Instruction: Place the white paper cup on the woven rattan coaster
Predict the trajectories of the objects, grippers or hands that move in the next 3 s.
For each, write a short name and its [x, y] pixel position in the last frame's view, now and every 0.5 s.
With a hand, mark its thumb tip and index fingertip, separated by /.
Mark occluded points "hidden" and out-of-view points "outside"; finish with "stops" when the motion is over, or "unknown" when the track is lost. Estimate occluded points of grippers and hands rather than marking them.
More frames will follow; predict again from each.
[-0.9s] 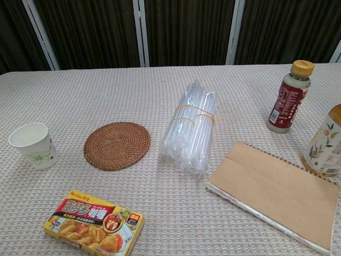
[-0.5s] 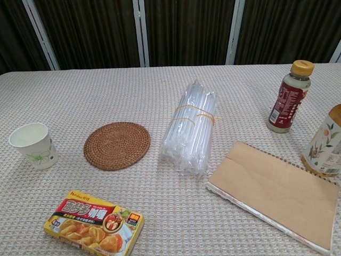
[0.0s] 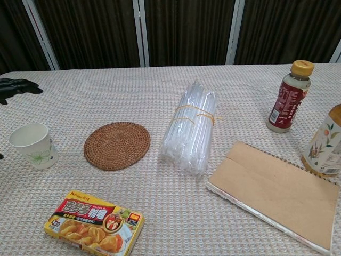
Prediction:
white paper cup: [35, 146] [35, 146] [46, 144] [87, 129] [113, 125] [115, 127] [115, 127]
left robot hand: [2, 157]/[42, 91] [25, 156]/[58, 111] [39, 153]/[53, 130] [81, 137]/[93, 115] [108, 133]/[118, 110] [85, 110]/[115, 53] outside

